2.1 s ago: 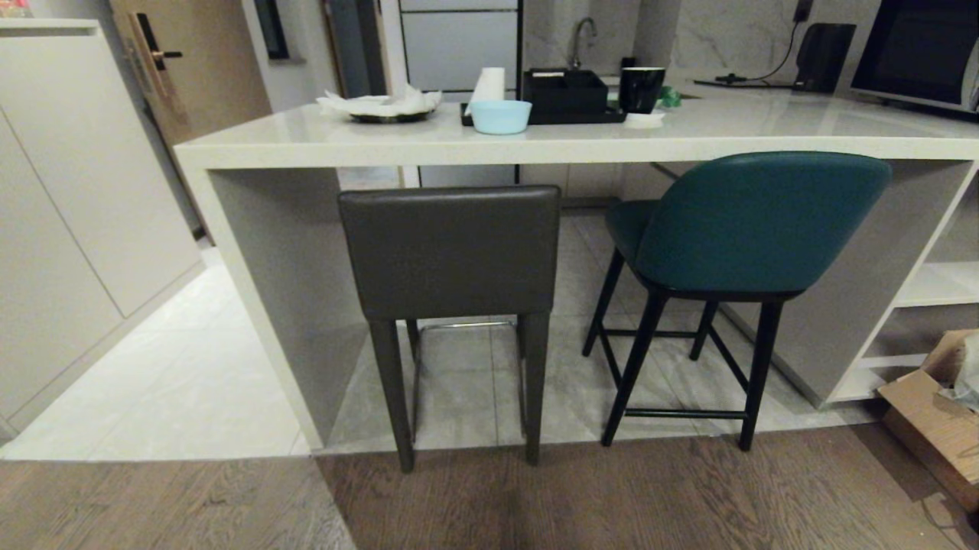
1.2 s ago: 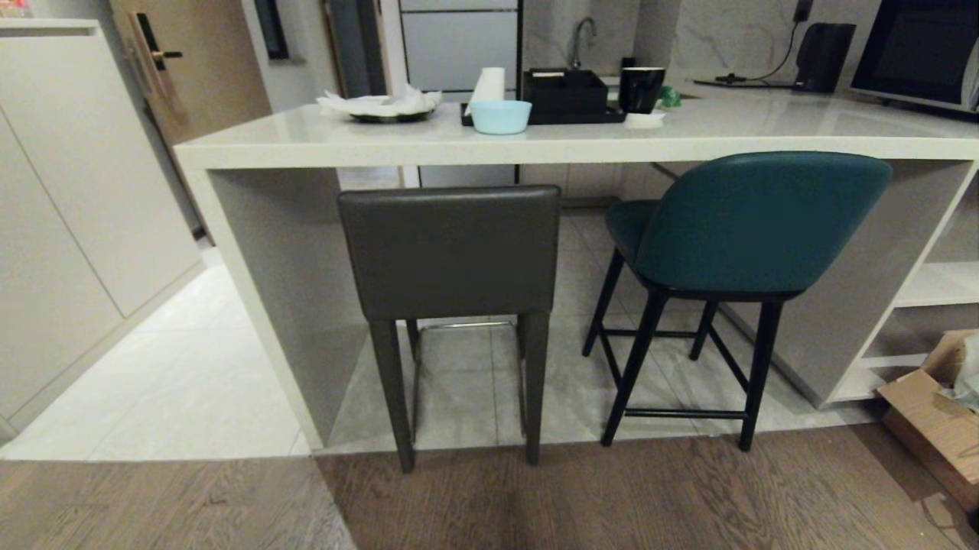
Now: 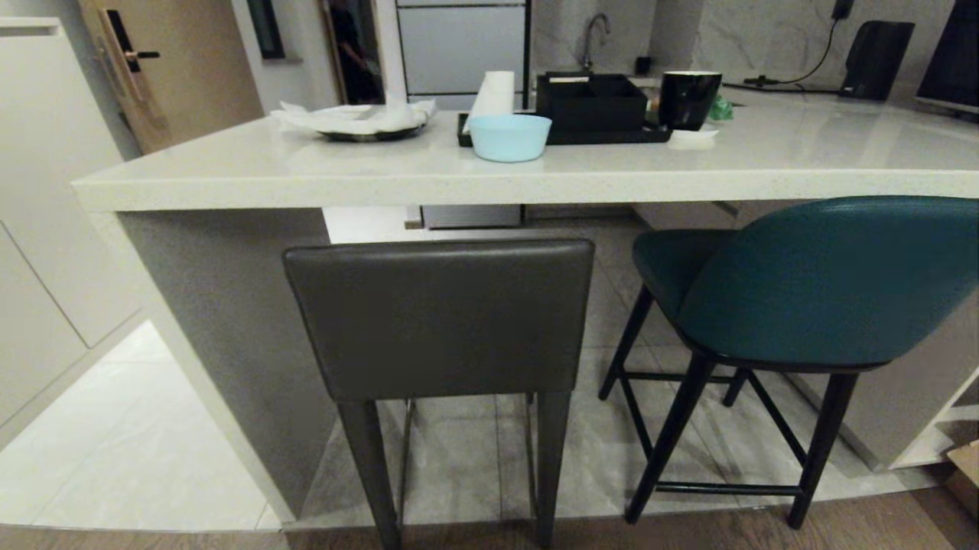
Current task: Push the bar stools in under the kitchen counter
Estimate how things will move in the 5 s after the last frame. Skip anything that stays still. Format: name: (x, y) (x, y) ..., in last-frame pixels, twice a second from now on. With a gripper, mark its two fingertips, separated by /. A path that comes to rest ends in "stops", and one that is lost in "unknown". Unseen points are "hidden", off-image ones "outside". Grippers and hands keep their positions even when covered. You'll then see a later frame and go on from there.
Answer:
gray leather bar stool: (450, 361) (446, 378) (465, 379) (496, 377) (497, 391) (500, 414) stops
teal bar stool: (803, 321) (817, 339) (828, 341) (841, 342) (848, 357) (860, 382) stops

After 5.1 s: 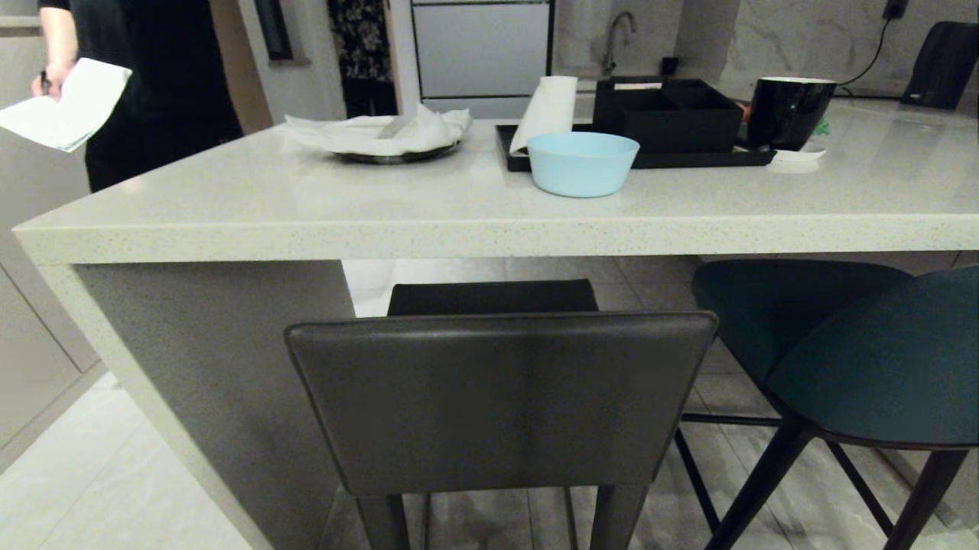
teal bar stool: (861, 383) (861, 383) (861, 383) (861, 383) (861, 383) (861, 383) (861, 383) (861, 382) (859, 375) (855, 365) (834, 318)
robot's left gripper: outside outside/(63, 543) (187, 425)/(235, 510) (158, 371)/(215, 412) (220, 398)/(224, 474) (288, 377)/(286, 445) (336, 369)/(337, 427) (351, 371)/(352, 436) (356, 371)/(356, 440) (357, 377)/(356, 449) (362, 381)/(360, 456)
robot's right gripper: outside outside (849, 467)/(870, 390) (848, 449)/(853, 381) (778, 467)/(765, 395) (708, 442)/(700, 377) (675, 428)/(672, 370) (653, 445)/(650, 383) stops

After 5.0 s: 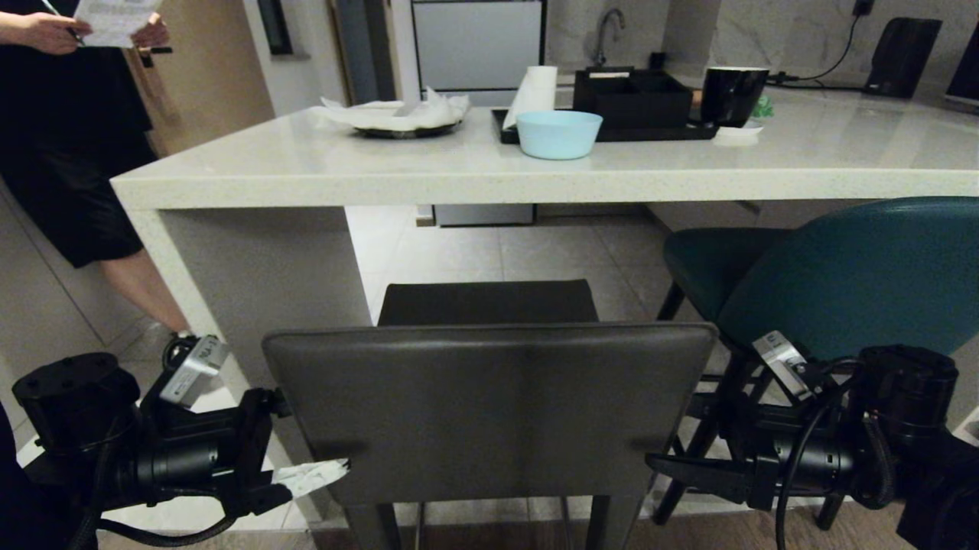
teal bar stool: (834, 318) (799, 289) (790, 281) stops
robot's left gripper: (362, 381)/(360, 456) (361, 384)/(359, 460) (358, 383)/(360, 459) (361, 385)/(361, 467) (389, 405)/(381, 509) (387, 405)/(376, 515) (355, 377)/(361, 459) (267, 364)/(298, 412) (187, 316)/(255, 316) (177, 309)/(264, 304) (168, 324)/(258, 322)
robot's right gripper: (653, 448)/(650, 386) (653, 449)/(650, 386) (656, 446)/(654, 383) (672, 418)/(676, 364) (662, 389)/(677, 346) (633, 346)/(669, 316) (650, 350)/(683, 319) (700, 339)/(728, 316) (785, 282)/(845, 286) (838, 260)/(945, 272) (877, 278)/(951, 283)

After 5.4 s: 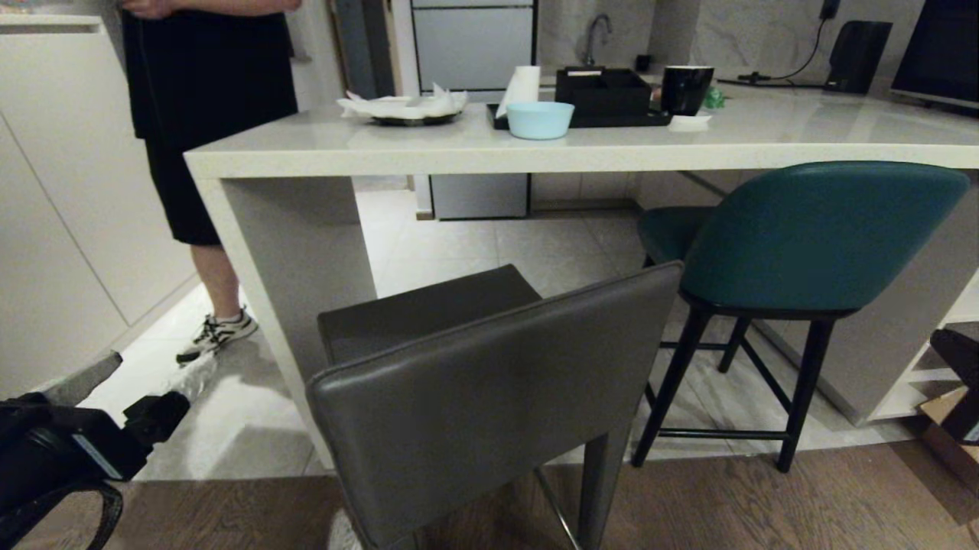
robot's left gripper: (134, 337)/(229, 338) (53, 417)/(161, 438) outside/(89, 530) outside/(26, 513) outside outside outside outside outside outside outside
robot's right gripper: (944, 309)/(947, 309) outside outside outside outside outside outside outside outside stops

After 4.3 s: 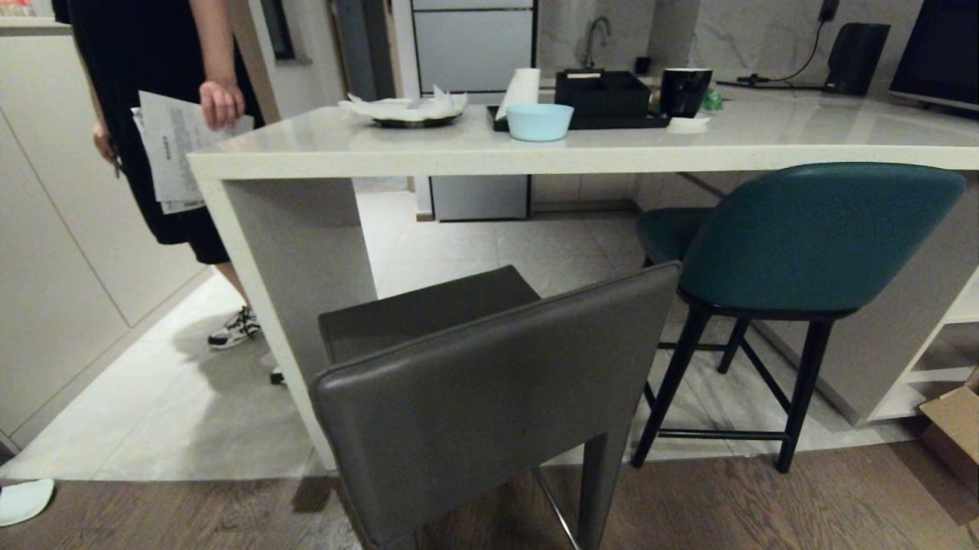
gray leather bar stool: (489, 408) (486, 408) (482, 408) (473, 408) (388, 408) (305, 408) (254, 404) (203, 400) (158, 397) (128, 400) (119, 400)
teal bar stool: (783, 277) (782, 278) (780, 279) (776, 280) (732, 280) (688, 281) (641, 283) (594, 284) (546, 286) (492, 286) (477, 284)

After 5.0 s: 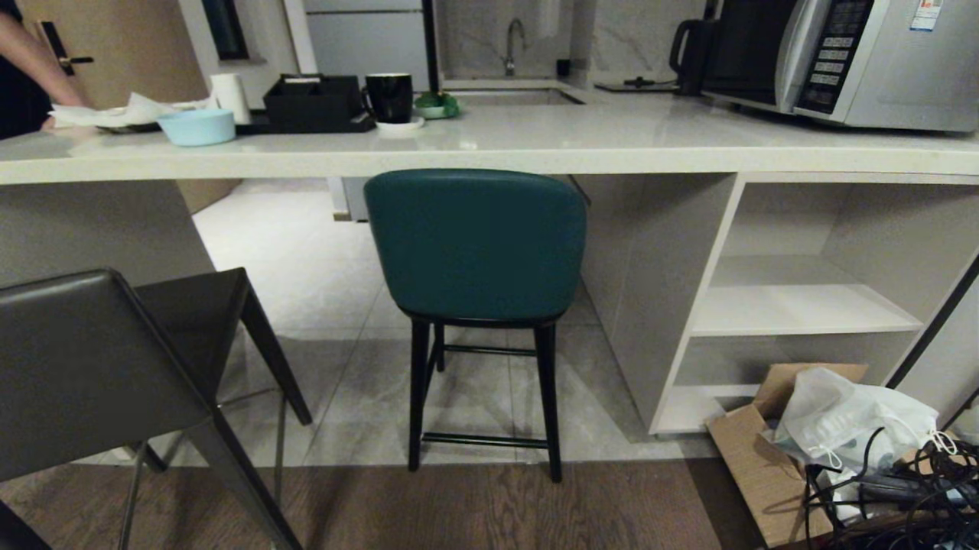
gray leather bar stool: (119, 400) (109, 414) (93, 434) (77, 452) (70, 459) stops
teal bar stool: (477, 284) (479, 299) (479, 329) (479, 369) (479, 385) (479, 390) stops
robot's left gripper: outside outside outside outside outside outside (69, 485)/(73, 485) (238, 369)/(240, 369) (302, 341)/(304, 341) (320, 309)/(321, 309) (347, 281)/(348, 282)
robot's right gripper: outside outside outside outside outside outside outside (836, 450)/(837, 450) (738, 437)/(739, 437) (681, 370)/(683, 370) (661, 348)/(662, 348)

